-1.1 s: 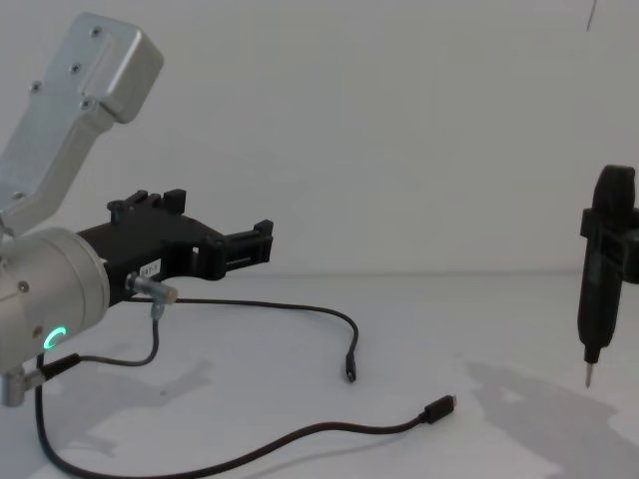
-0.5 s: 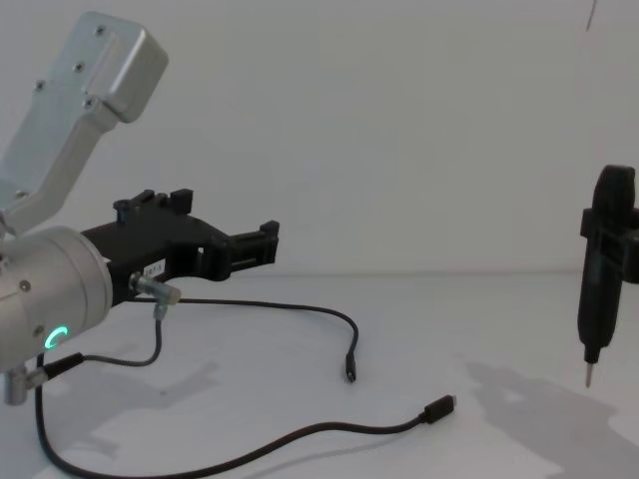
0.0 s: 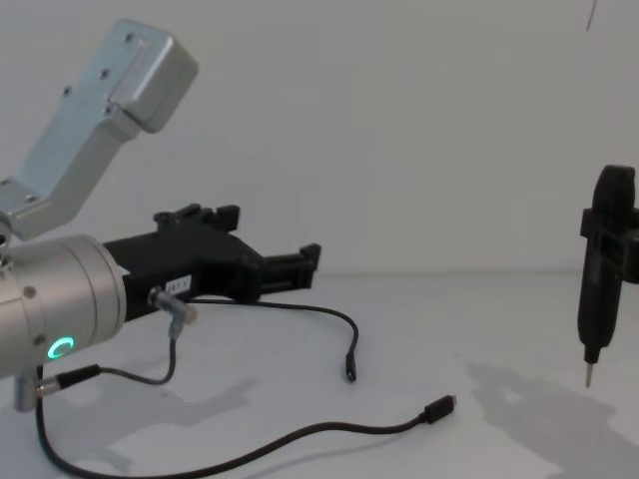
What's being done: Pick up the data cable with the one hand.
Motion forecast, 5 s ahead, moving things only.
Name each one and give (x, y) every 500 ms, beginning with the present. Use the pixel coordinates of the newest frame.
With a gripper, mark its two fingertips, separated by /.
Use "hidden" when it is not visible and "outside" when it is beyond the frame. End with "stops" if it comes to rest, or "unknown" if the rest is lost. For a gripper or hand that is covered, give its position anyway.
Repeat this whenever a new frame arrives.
black data cable: (215, 391) (215, 391) (215, 391) (215, 391) (217, 389) (227, 381) (237, 372) (247, 365) (252, 362) stops
black voltage tester pen: (605, 263) (605, 263) (605, 263) (605, 263) (605, 263) (605, 263) (605, 263) (601, 249) (583, 180) (557, 148) (537, 170)
left gripper: (315, 254)/(233, 216) (352, 304)/(281, 253) (347, 365)/(289, 306) (333, 425)/(283, 365) (336, 460)/(290, 405) (346, 422)/(313, 384) (355, 385)/(336, 363) (364, 353)/(356, 344) (370, 344)/(361, 335) (373, 340)/(364, 330) (373, 339)/(364, 329)
right gripper: (587, 224)/(608, 221) (587, 224)/(608, 221) (587, 224)/(608, 221) (587, 224)/(608, 221) (587, 224)/(608, 221) (587, 224)/(608, 221) (587, 224)/(608, 221) (584, 209)/(605, 207) (570, 137)/(592, 138) (546, 102)/(568, 106) (525, 123)/(545, 126)

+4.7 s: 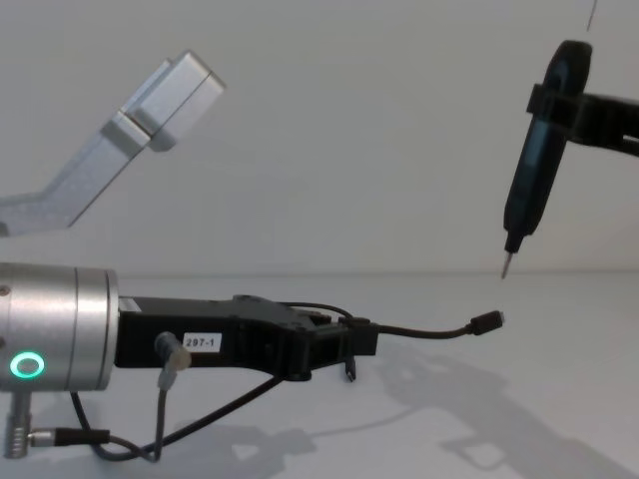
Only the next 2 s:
black voltage tester pen: (545, 146) (531, 186) (526, 191) stops
right gripper: (534, 99)/(555, 103) (518, 139)/(538, 141) (512, 145)/(532, 147) stops

